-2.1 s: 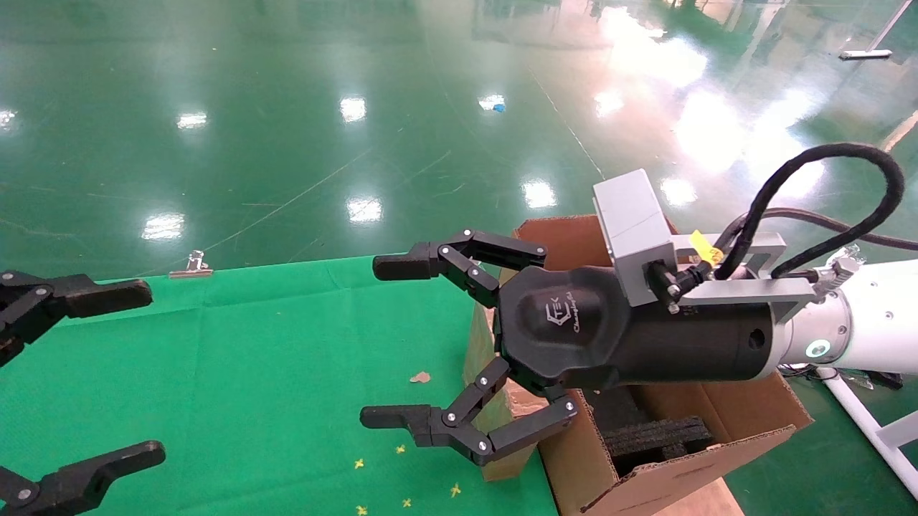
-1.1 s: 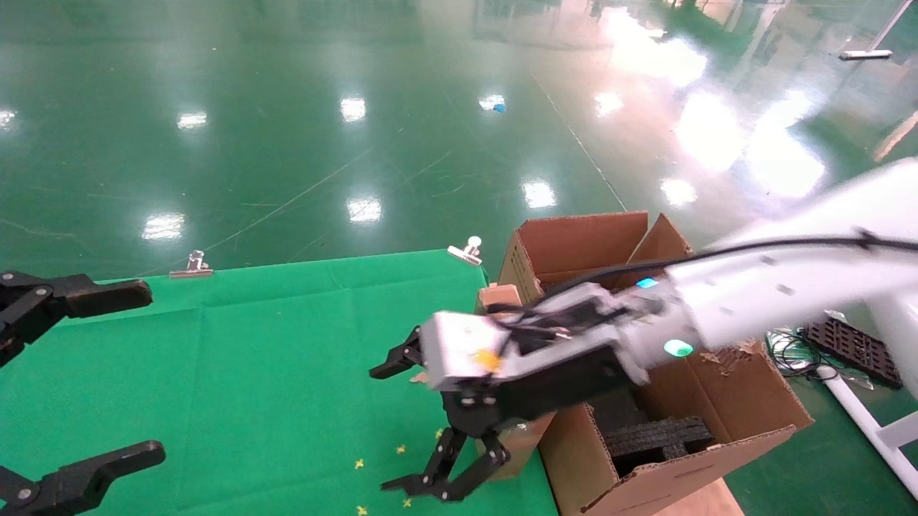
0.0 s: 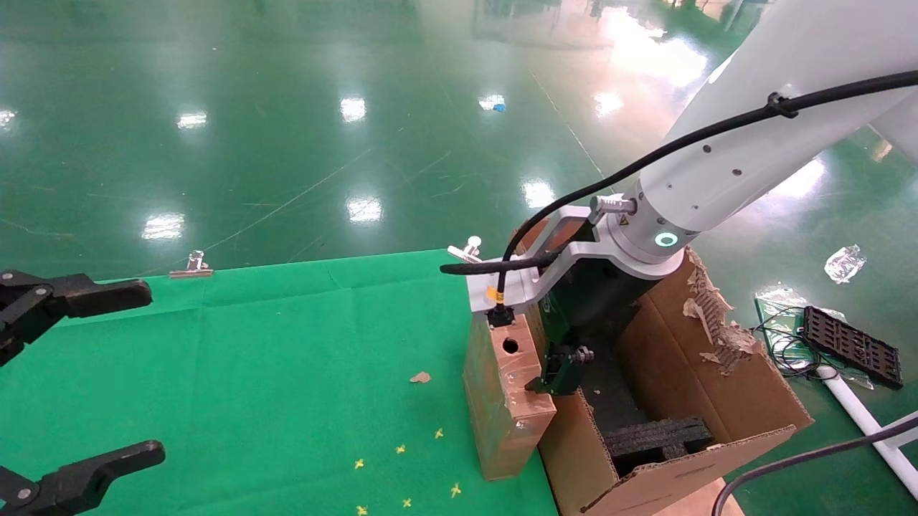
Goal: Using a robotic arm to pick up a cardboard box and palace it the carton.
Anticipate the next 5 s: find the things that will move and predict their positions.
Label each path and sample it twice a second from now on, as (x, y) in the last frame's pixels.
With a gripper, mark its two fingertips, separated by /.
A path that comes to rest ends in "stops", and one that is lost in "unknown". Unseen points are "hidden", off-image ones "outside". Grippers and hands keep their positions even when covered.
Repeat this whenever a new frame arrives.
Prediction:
small brown cardboard box: (508, 381) (508, 381) (508, 381) (512, 381) (514, 381) (508, 322) (561, 116) (674, 225) (695, 323) (686, 344) (667, 354)
robot's left gripper: outside/(33, 362) outside/(33, 362) outside/(33, 362) outside/(34, 363) (54, 504)/(48, 371) (74, 462)/(70, 394) (80, 434)/(78, 416) (80, 429)/(79, 421) (79, 442)/(77, 409) (67, 481)/(61, 383) (46, 515)/(40, 367)
robot's right gripper: (525, 382)/(514, 317) (503, 376)/(531, 329) (498, 385)/(537, 353) (503, 399)/(540, 366) (509, 404)/(537, 378) (491, 322)/(503, 310) (587, 157)/(596, 153) (679, 245)/(688, 242) (705, 320)/(714, 318) (695, 351)/(704, 349) (675, 362)/(684, 360)

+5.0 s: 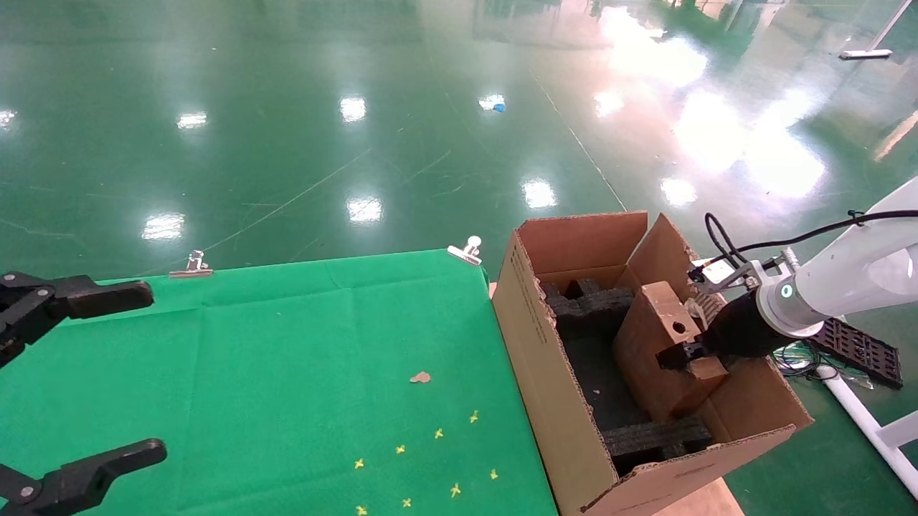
small brown cardboard box: (667, 354) (668, 351) (661, 367) (644, 386) stops
robot's right gripper: (675, 362)/(684, 360) (675, 364)/(686, 362) (670, 361)/(694, 355) (647, 279)/(685, 267) (631, 207)/(672, 189) (536, 240)/(568, 216) (451, 279)/(476, 243) (401, 321)/(418, 261) (383, 395)/(390, 291) (383, 430)/(386, 307) (383, 421)/(387, 303)

